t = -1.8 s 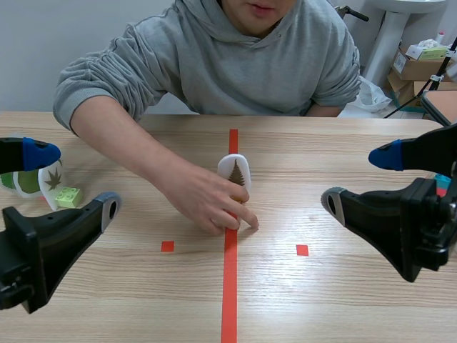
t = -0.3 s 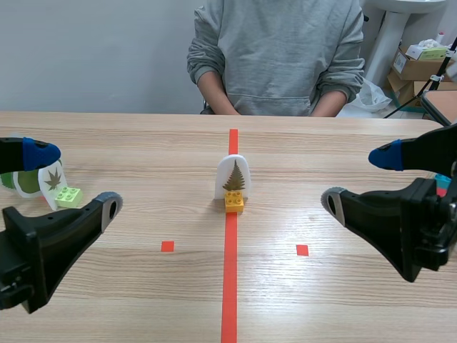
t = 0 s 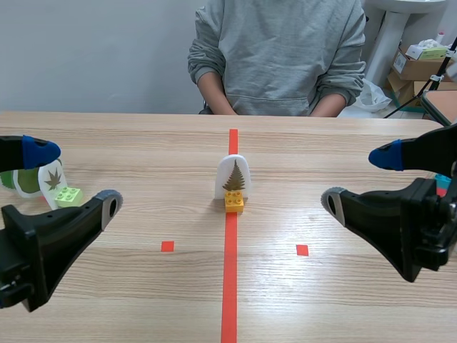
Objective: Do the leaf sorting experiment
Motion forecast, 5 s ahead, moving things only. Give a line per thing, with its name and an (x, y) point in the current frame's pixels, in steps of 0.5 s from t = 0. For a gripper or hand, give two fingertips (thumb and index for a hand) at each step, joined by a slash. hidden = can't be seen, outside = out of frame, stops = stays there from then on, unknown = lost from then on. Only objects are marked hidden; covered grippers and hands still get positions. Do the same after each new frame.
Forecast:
fern leaf card on yellow brick: (233, 182) (233, 182) (233, 182) (233, 182) (233, 182) (233, 182) (233, 182) (233, 181) (233, 180) (233, 180) (243, 169)
robot's left gripper: (60, 154)/(114, 190) (60, 154)/(114, 191) (60, 154)/(114, 190) (60, 154)/(114, 192) (56, 164)/(110, 199) (53, 174)/(106, 208) (51, 180)/(106, 212) (37, 171)/(94, 203) stops
robot's right gripper: (319, 193)/(364, 157) (319, 193)/(364, 157) (340, 193)/(384, 165) (295, 188)/(329, 155) (258, 180)/(289, 150) (237, 178)/(267, 151) (206, 190)/(237, 163) (226, 184)/(246, 167) (230, 176)/(239, 168) (233, 172)/(236, 170) (237, 169)/(240, 168)

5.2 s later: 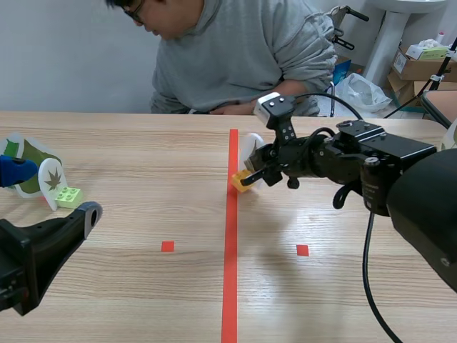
fern leaf card on yellow brick: (251, 162) (343, 159) (402, 166) (403, 179) stops
green oval leaf on stacked bricks: hidden hidden hidden hidden hidden hidden hidden hidden (248, 100) (245, 134) (242, 162)
hand on the left: outside outside outside outside outside outside outside outside (248, 116)/(242, 123) (244, 152)/(234, 156) (241, 180)/(227, 183)
hand on the right: (211, 112)/(207, 120) (198, 112)/(195, 120) (193, 111)/(190, 120) (199, 109)/(196, 119) outside outside outside outside outside outside outside
robot's left gripper: (37, 171)/(94, 202) (37, 168)/(94, 200) (36, 165)/(93, 196) (36, 165)/(93, 196) (36, 165)/(93, 196) (36, 165)/(93, 196) (36, 165)/(93, 195) (36, 164)/(93, 195) (36, 163)/(93, 192) (36, 161)/(93, 188) (36, 161)/(93, 188)
robot's right gripper: (253, 155)/(256, 154) (360, 148)/(364, 148) (409, 164)/(413, 165) (410, 172)/(417, 173) (407, 172)/(420, 174) (405, 142)/(425, 143) (401, 129)/(454, 117) (381, 128)/(434, 104) (360, 195)/(406, 168) (357, 219)/(401, 194) (357, 219)/(402, 194)

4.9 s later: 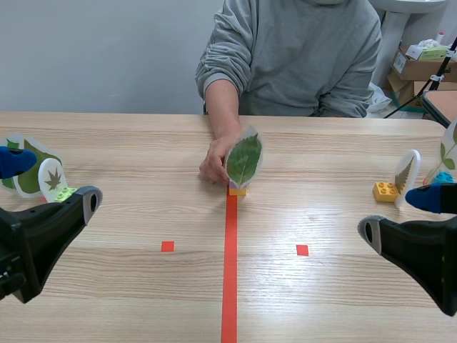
hand on the left: (241, 180)/(228, 182) (240, 182)/(225, 185) (242, 169)/(231, 171) (251, 100)/(259, 103) outside outside outside outside outside outside outside
robot's left gripper: (36, 161)/(93, 188) (36, 161)/(93, 188) (36, 161)/(93, 188) (36, 161)/(93, 188) (36, 161)/(93, 188) (36, 161)/(93, 188) (49, 166)/(103, 196) (91, 185)/(129, 216) (139, 170)/(171, 200) (193, 156)/(225, 182) (216, 154)/(249, 180)
robot's right gripper: (357, 220)/(402, 195) (357, 219)/(402, 194) (357, 219)/(402, 194) (357, 219)/(402, 194) (357, 219)/(402, 194) (357, 219)/(402, 194) (357, 218)/(401, 193) (357, 218)/(401, 194) (356, 211)/(401, 186) (356, 205)/(401, 181) (356, 205)/(401, 181)

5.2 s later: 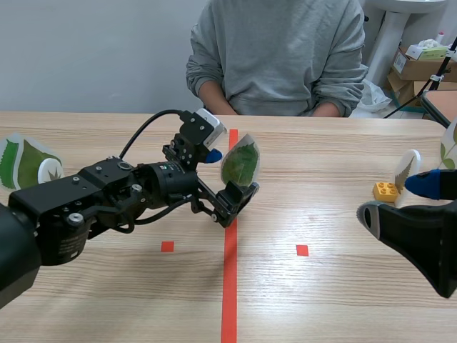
green oval leaf on stacked bricks: (239, 168) (239, 168) (238, 167) (236, 161) (192, 164) (121, 173) (49, 183) (11, 194) (7, 200) stops
hand on the right: outside outside outside (217, 111)/(214, 120) outside outside outside outside (199, 111)/(197, 119) outside outside
robot's left gripper: (222, 157)/(255, 182) (228, 161)/(247, 175) (237, 166)/(237, 166) (238, 166)/(238, 166) (195, 146)/(195, 146) (115, 161)/(115, 161) (27, 181)/(27, 181) (2, 195)/(2, 195) outside outside outside/(23, 189)

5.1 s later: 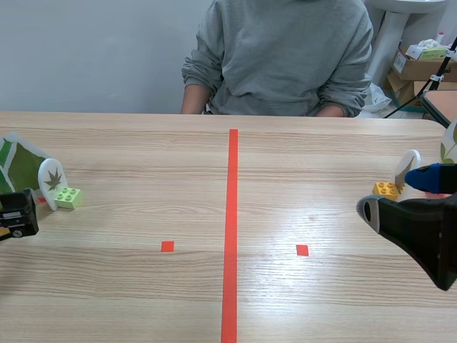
yellow leaf on purple brick: hidden hidden hidden hidden hidden (217, 57) (227, 119) (233, 163) (234, 168) (235, 178) (235, 178)
hand on the left: outside outside outside outside outside (226, 74)/(220, 84) (236, 137)/(222, 142) (242, 180)/(224, 182) (242, 184)/(224, 185) (247, 182)/(225, 183) (263, 133)/(230, 134)
robot's left gripper: outside/(25, 191) outside/(5, 158) outside/(58, 145) (41, 172)/(90, 210) (84, 193)/(130, 245) (84, 189)/(129, 243) (84, 189)/(129, 243) (84, 189)/(129, 243) (83, 182)/(129, 235) stops
robot's right gripper: (356, 200)/(401, 175) (356, 200)/(401, 175) (356, 200)/(401, 175) (356, 203)/(401, 178) (358, 212)/(404, 185) stops

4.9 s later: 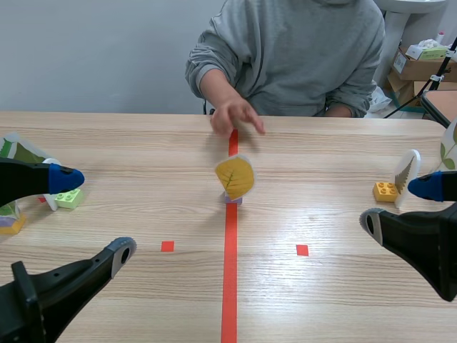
yellow leaf on purple brick: (235, 178) (235, 178) (235, 178) (235, 178) (235, 178) (235, 178) (235, 178) (235, 178) (235, 178) (238, 182) (241, 186)
robot's left gripper: (83, 182)/(129, 235) (83, 182)/(129, 235) (83, 182)/(129, 235) (83, 177)/(129, 227) (103, 185)/(138, 232) (128, 182)/(157, 219) (191, 161)/(218, 197) (215, 158)/(240, 194) (235, 167)/(261, 205) (242, 178)/(251, 193) (247, 184)/(247, 185)

